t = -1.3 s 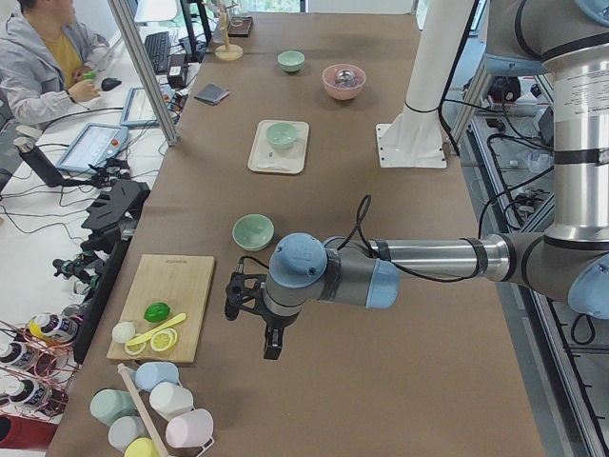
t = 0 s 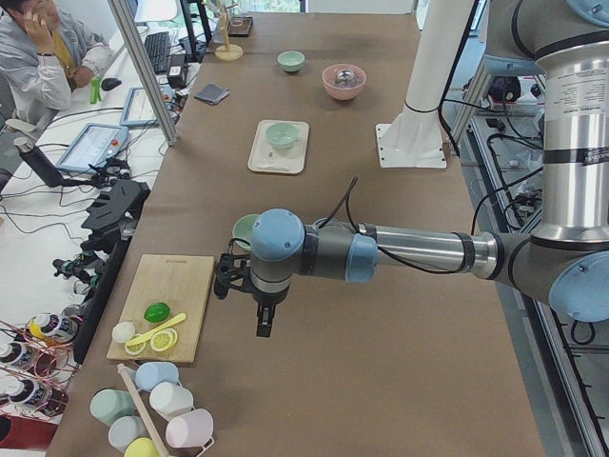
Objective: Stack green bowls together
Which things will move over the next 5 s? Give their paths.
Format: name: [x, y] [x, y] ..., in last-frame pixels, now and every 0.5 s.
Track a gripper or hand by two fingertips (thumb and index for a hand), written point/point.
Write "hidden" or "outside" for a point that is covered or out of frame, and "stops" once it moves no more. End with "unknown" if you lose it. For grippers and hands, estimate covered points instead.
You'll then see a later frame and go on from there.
green bowl: [291, 61] [291, 61] [291, 61] [291, 61] [291, 61] [291, 61] [291, 61] [291, 61] [291, 61] [286, 69] [279, 81]
robot's left gripper: [263, 329]/[268, 295] [267, 324]/[276, 288] [270, 322]/[279, 287] [274, 326]/[281, 291] [271, 310]/[276, 277] [266, 279]/[271, 249] [266, 264]/[272, 235] [265, 258]/[273, 230] [268, 259]/[274, 230] [274, 254]/[277, 226] [274, 254]/[277, 228]
robot's right gripper: [300, 0]/outside [301, 1]/outside [302, 2]/outside [302, 3]/outside [300, 13]/[299, 7] [295, 34]/[294, 27] [289, 50]/[289, 43] [290, 55]/[290, 48] [291, 55]/[291, 52] [290, 54]/[290, 53] [277, 55]/[278, 55]

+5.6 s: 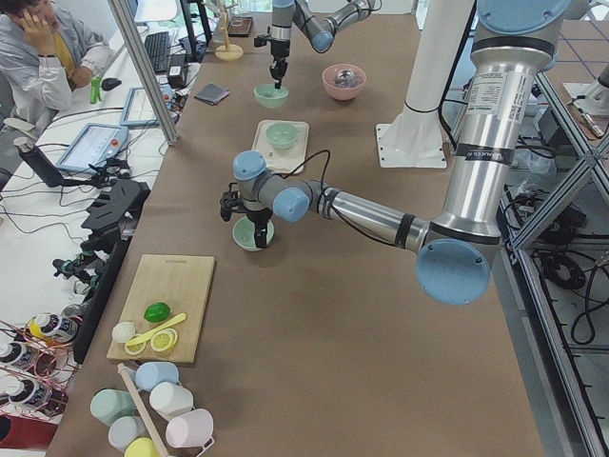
green bowl: [253, 232] [253, 232] [253, 232] [253, 232] [253, 232] [253, 232] [253, 232] [256, 197] [258, 162] [262, 132] [275, 127]
green bowl: [271, 95] [276, 108] [281, 120] [281, 127] stops
robot's left gripper: [264, 247]/[266, 224] [262, 245]/[264, 222] [262, 243]/[264, 220] [262, 242]/[263, 219] [259, 248]/[260, 225] [253, 254]/[254, 234] [253, 253]/[254, 241] [253, 236]/[253, 235] [252, 180]/[252, 180] [270, 141]/[270, 140] [287, 134]/[287, 133]
robot's right gripper: [276, 88]/[277, 88] [284, 108]/[284, 108] [286, 113]/[287, 113] [286, 115]/[287, 114] [278, 109]/[285, 105] [274, 84]/[283, 80] [274, 78]/[283, 74] [273, 73]/[282, 69] [275, 51]/[282, 47] [283, 39]/[286, 33] [284, 39]/[287, 33]

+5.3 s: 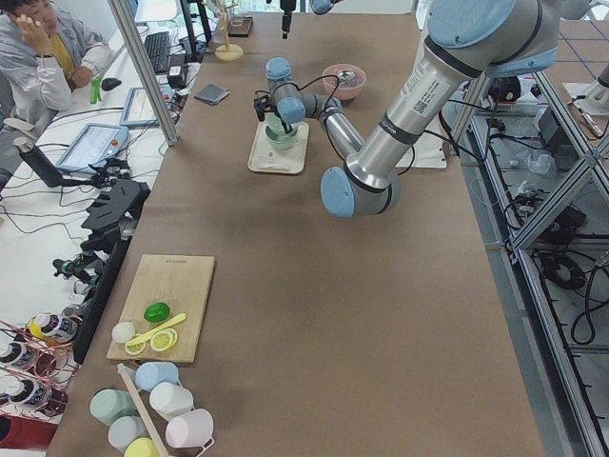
hand on the left: [16, 24]/[24, 15] [17, 24]/[25, 15] [18, 24]/[25, 15] [22, 24]/[32, 14] [29, 24]/[41, 13] [33, 32]/[46, 21] [37, 40]/[50, 29] [42, 43]/[58, 28] [44, 44]/[61, 27] [43, 43]/[59, 27] [41, 42]/[56, 27]
robot's left gripper: [288, 134]/[288, 133] [286, 136]/[286, 135] [284, 139]/[281, 128] [268, 161]/[268, 141] [255, 231]/[266, 207] [247, 311]/[263, 280] [273, 358]/[285, 323] [279, 360]/[290, 324] [280, 353]/[290, 318] [280, 343]/[290, 308] [277, 325]/[287, 290]
robot's right gripper: [284, 39]/[287, 32] [284, 39]/[287, 32] [285, 38]/[287, 32] [285, 34]/[287, 28] [287, 25]/[288, 18] [293, 15]/[292, 8] [296, 11]/[295, 3] [296, 11]/[295, 3] [295, 10]/[294, 2] [295, 9]/[293, 2] [296, 5]/outside

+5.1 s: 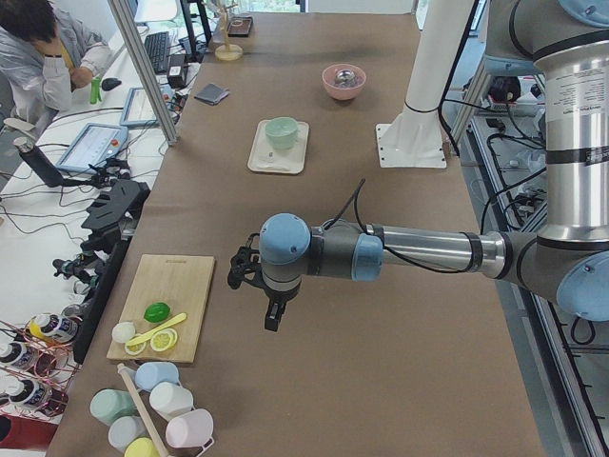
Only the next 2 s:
hand on the left: [40, 42]/[55, 27] [31, 31]/[46, 19] [31, 26]/[45, 15] [39, 26]/[50, 14] [45, 26]/[54, 13]

